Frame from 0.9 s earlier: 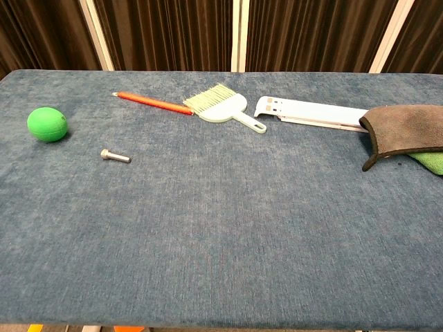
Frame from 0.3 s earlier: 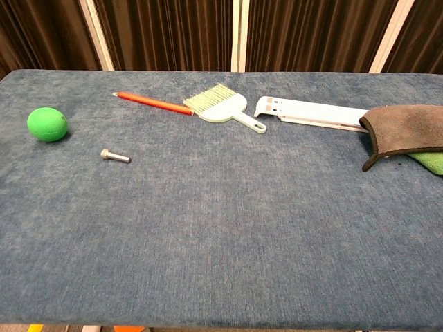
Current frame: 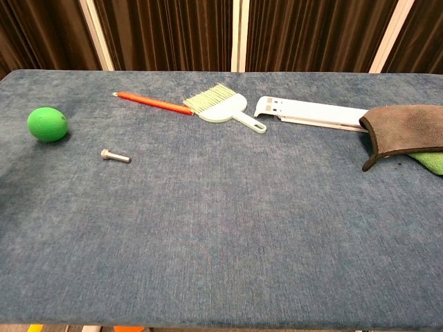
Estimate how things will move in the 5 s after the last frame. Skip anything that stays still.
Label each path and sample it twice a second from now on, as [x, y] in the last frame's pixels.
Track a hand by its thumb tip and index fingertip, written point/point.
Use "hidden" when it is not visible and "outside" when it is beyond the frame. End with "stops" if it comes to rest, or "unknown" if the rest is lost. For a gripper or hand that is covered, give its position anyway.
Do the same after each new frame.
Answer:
silver metal bolt: [115, 156] [115, 156] [115, 156] [115, 156] [123, 155] [133, 151] [137, 148] [132, 147] [128, 146] stops
left robot hand: outside [75, 145]/[102, 114] [111, 166]/[125, 147] [121, 165]/[128, 155] [131, 161]/[135, 155] [139, 152]/[142, 145] [141, 142]/[144, 136] [132, 141]/[136, 135] [123, 140]/[132, 130] [75, 108]/[91, 77] outside

